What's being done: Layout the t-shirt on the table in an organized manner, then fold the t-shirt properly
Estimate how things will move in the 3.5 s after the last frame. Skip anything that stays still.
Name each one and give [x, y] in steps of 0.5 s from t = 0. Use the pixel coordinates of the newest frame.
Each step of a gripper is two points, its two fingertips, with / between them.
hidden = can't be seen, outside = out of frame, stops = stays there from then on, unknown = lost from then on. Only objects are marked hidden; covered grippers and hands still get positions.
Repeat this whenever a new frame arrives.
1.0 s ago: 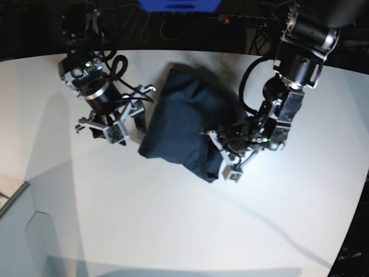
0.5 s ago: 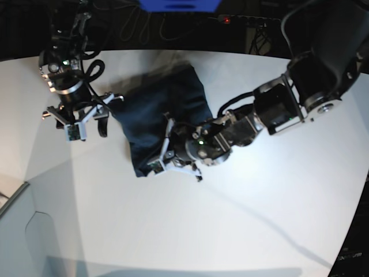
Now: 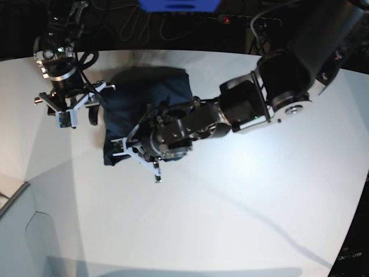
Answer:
robot's left gripper: [143, 150]/[142, 145] [144, 180]/[137, 162] [216, 209]/[200, 195] [311, 165]/[293, 162] [323, 150]/[305, 148] [315, 120]/[298, 118] [287, 46]/[283, 45] [262, 12]/[262, 12]
robot's right gripper: [95, 123]/[77, 126] [95, 124]/[77, 127] [105, 123]/[92, 125] [114, 114]/[110, 115] [127, 98]/[123, 98] [90, 108]/[86, 108] [95, 32]/[94, 33] [122, 6]/[121, 6]

